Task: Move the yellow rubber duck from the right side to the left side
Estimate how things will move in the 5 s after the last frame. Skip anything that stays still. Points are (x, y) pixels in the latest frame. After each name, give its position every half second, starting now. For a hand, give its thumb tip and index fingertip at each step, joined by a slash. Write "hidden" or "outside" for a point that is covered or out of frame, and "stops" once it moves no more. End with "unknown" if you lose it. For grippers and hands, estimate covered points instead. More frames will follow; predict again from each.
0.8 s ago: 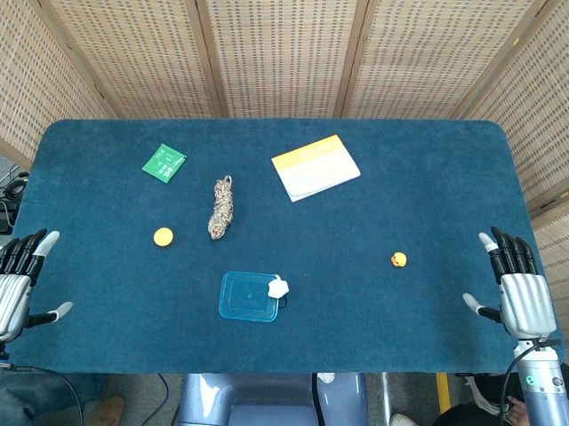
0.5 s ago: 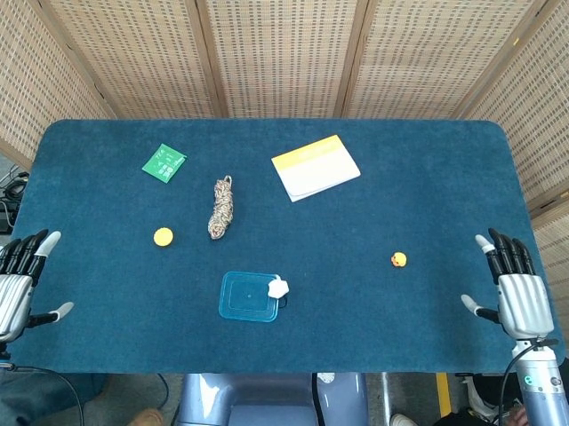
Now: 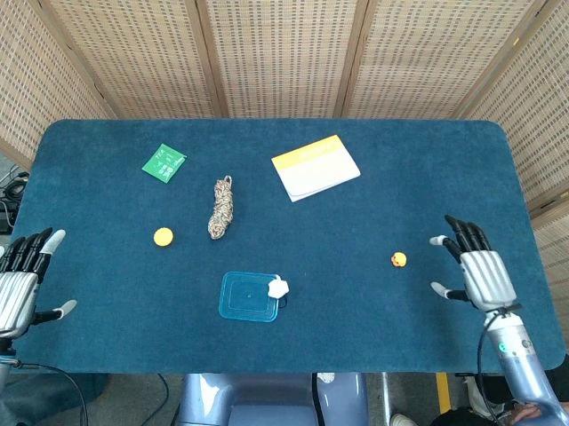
yellow rubber duck: (399, 259) (399, 259) (399, 259) (399, 258) (383, 255) hidden hidden hidden hidden (285, 259) (285, 259)
left robot hand: (76, 302)/(64, 231) (79, 298)/(70, 228) (82, 297)/(74, 228) (84, 298)/(77, 229) (85, 299)/(78, 229) (85, 298)/(79, 229) (86, 297)/(80, 228) (87, 297)/(82, 228) (88, 297)/(84, 228) (94, 295)/(93, 225) (133, 276)/(149, 212)
right robot hand: (432, 284)/(431, 241) (398, 271)/(394, 241) (394, 269)/(392, 246) (393, 267)/(393, 250) (377, 263)/(376, 250) (333, 256)/(329, 243) (294, 254)/(289, 242) (279, 262)/(275, 249) (280, 261)/(268, 238) (325, 248)/(311, 204) (395, 254)/(391, 198)

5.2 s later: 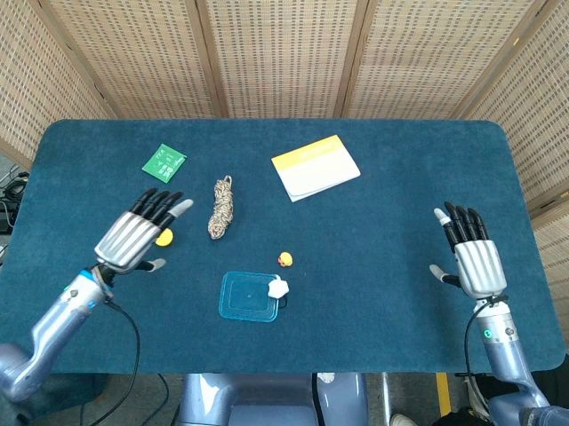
yellow rubber duck: (285, 259) (285, 259) (285, 259) (285, 259) (285, 259) (286, 257) (255, 230) (187, 223) (157, 231) (159, 233) (162, 235)
left robot hand: (164, 261)/(192, 201) (246, 260)/(278, 228) (265, 264)/(288, 243) (272, 264)/(289, 248) (279, 267)/(294, 253) (281, 266)/(294, 253) (251, 240)/(262, 225) (185, 233)/(193, 216) (156, 240)/(162, 224) (158, 242)/(164, 227) (158, 241)/(168, 211)
right robot hand: (430, 266)/(436, 209) (451, 281)/(461, 223) (460, 278)/(471, 221) (460, 277)/(472, 220) (462, 275)/(474, 219) (464, 275)/(476, 218) (460, 277)/(472, 221) (454, 280)/(463, 224) stops

